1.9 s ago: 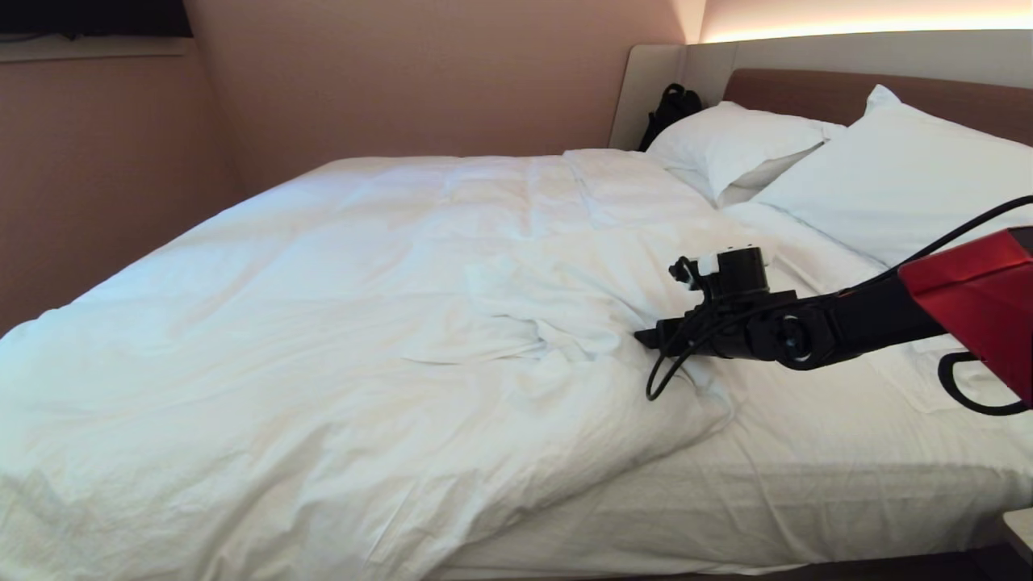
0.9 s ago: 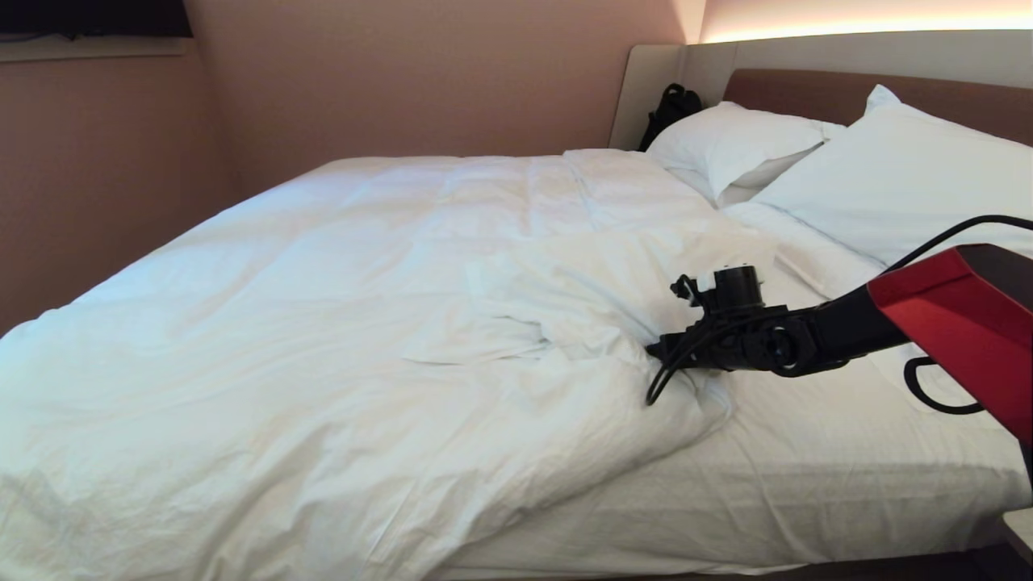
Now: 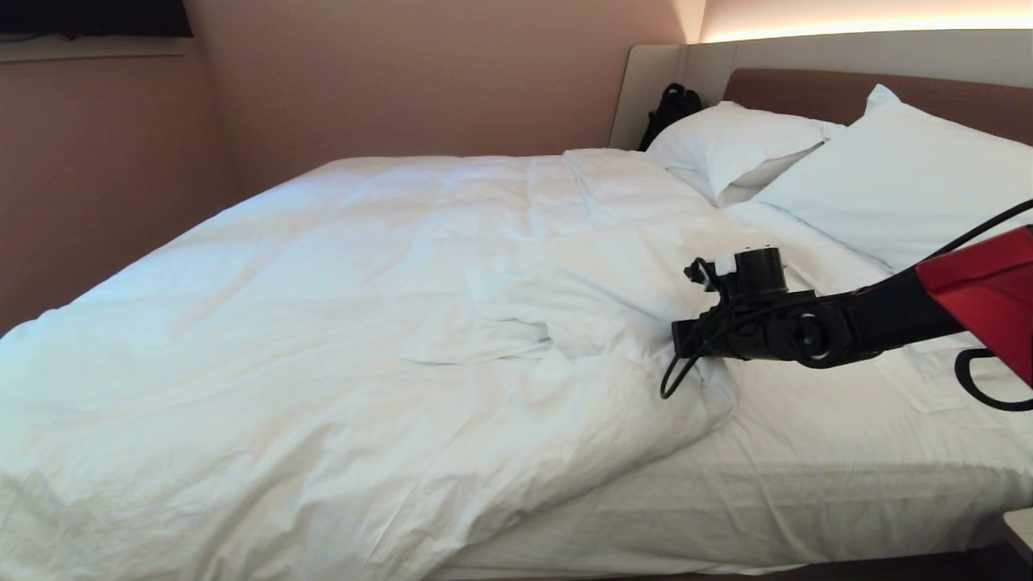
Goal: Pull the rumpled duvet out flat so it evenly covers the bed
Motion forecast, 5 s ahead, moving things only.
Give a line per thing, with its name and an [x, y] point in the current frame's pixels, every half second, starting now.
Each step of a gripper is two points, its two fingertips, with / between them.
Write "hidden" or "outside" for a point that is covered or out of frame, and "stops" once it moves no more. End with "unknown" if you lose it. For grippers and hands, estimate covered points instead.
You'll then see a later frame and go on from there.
robot's right gripper: [678, 336]/[679, 336] [698, 319]/[699, 319] [724, 352]/[725, 352] [729, 390]/[729, 389] [725, 383]/[727, 382] [719, 386]/[753, 368] [731, 352]/[787, 323] [719, 349]/[746, 336] [708, 291]/[708, 291] [691, 276]/[691, 276] [662, 290]/[701, 281]

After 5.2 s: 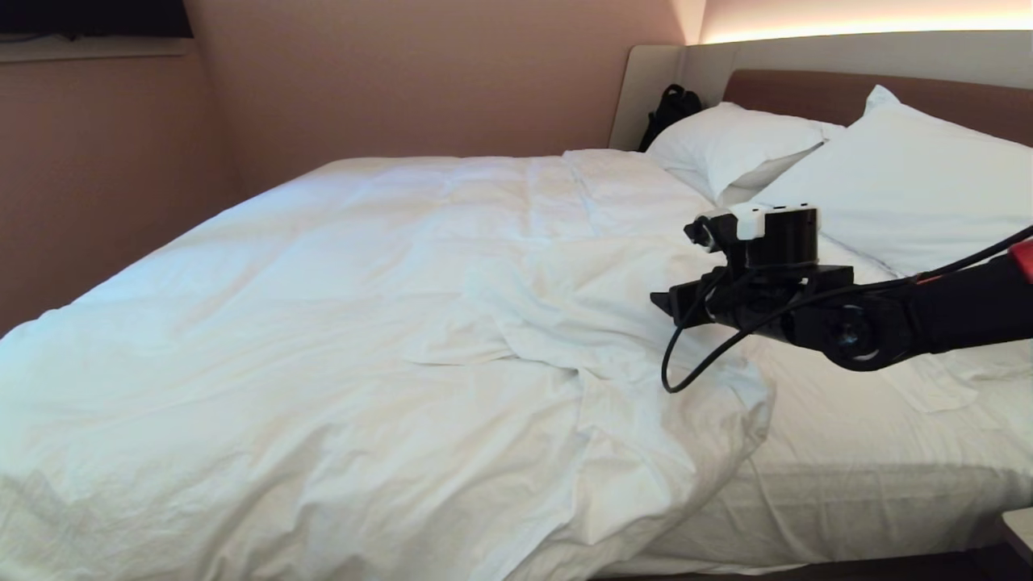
robot's right gripper: [654, 296]/[700, 285] [637, 317]/[689, 309] [641, 335]/[693, 329] [642, 347]/[693, 343] [656, 343]/[682, 342] [686, 304]/[686, 304] [719, 303]/[720, 303] [745, 328]/[745, 328] [775, 345]/[776, 345] [785, 356]/[786, 356] [776, 364]/[797, 358]

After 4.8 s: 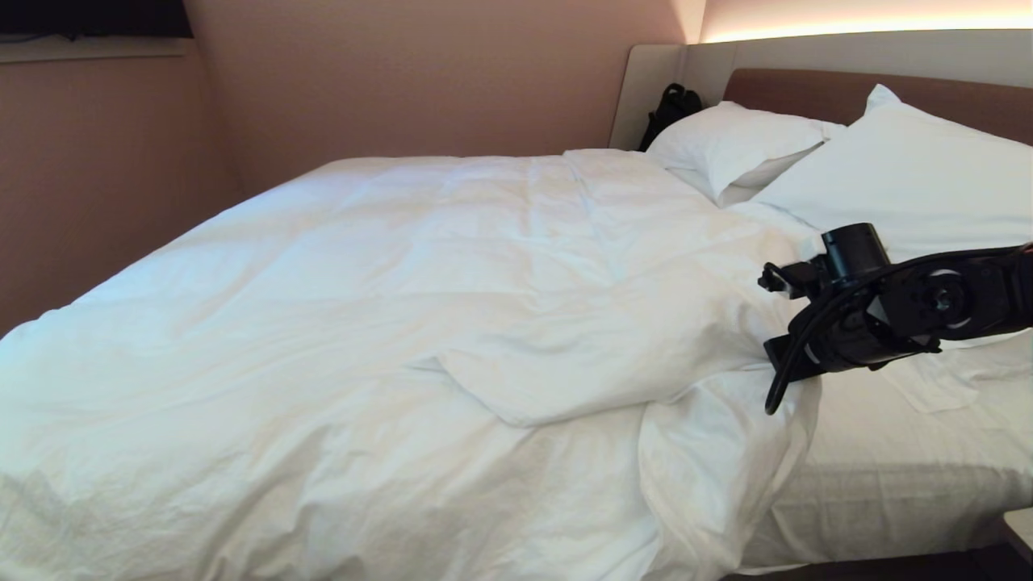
robot's right gripper: [785, 361]/[787, 360] [764, 361]/[809, 348] [751, 359]/[818, 333] [747, 349]/[750, 348] [701, 364]/[701, 364] [684, 385]/[693, 378] [665, 411]/[708, 376] [633, 421]/[692, 382] [648, 434]/[712, 394] [647, 424]/[713, 386] [633, 420]/[701, 381]

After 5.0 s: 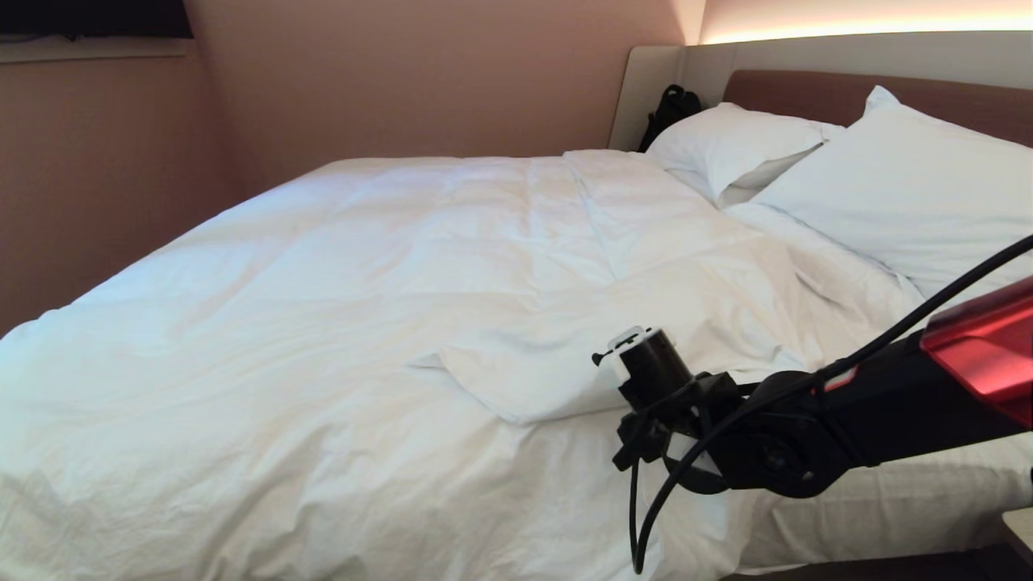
robot's right gripper: [633, 420]/[701, 381] [643, 417]/[711, 378] [646, 422]/[712, 383] [648, 411]/[714, 374] [649, 411]/[713, 374] [660, 409]/[723, 373] [670, 402]/[733, 368] [678, 394]/[743, 362] [691, 389]/[728, 371] [698, 376]/[700, 376] [709, 357]/[711, 356]

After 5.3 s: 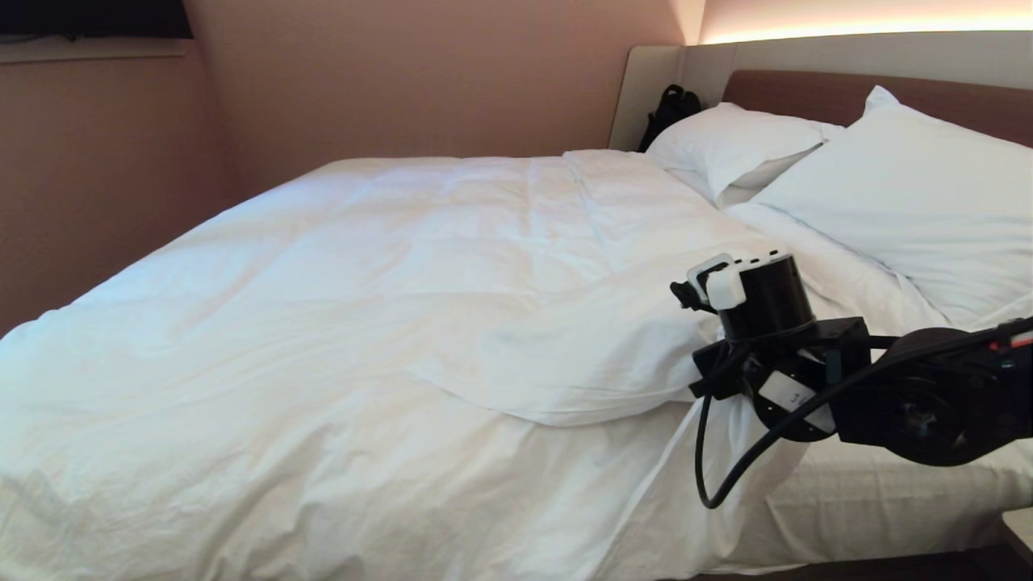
robot's right gripper: [737, 338]/[739, 337] [724, 387]/[726, 386] [727, 434]/[752, 416] [689, 458]/[746, 409] [686, 430]/[746, 389] [679, 408]/[679, 408] [673, 430]/[673, 430] [669, 473]/[681, 458] [634, 494]/[669, 442] [623, 504]/[662, 441] [621, 496]/[660, 430]

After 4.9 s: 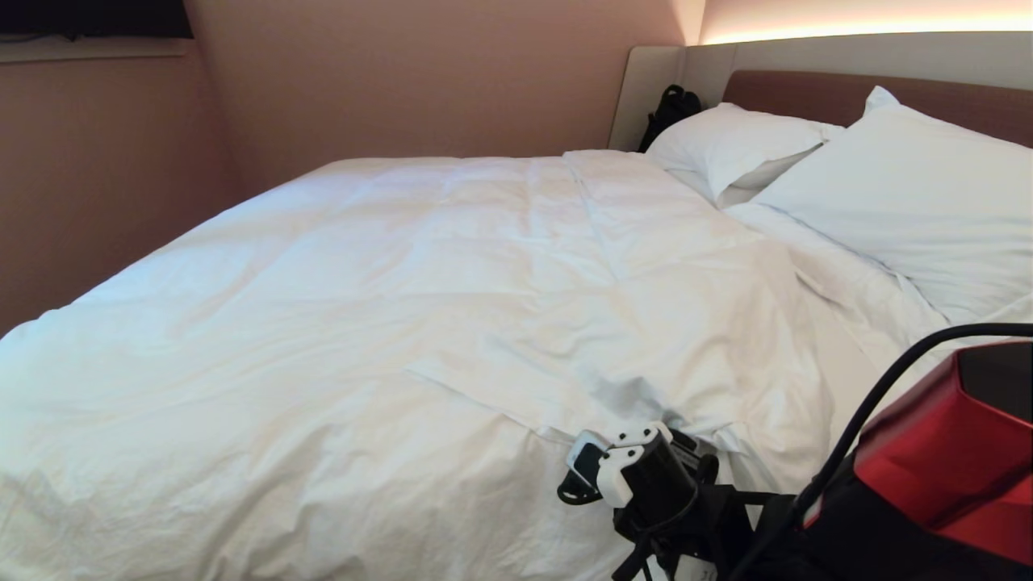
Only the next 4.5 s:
robot's right gripper: [621, 495]/[660, 430] [604, 513]/[642, 441] [601, 493]/[640, 423] [595, 476]/[631, 411] [597, 458]/[633, 397] [610, 438]/[649, 378] [629, 429]/[668, 372] [638, 425]/[679, 369] [653, 399]/[667, 381] [711, 383]/[711, 383]

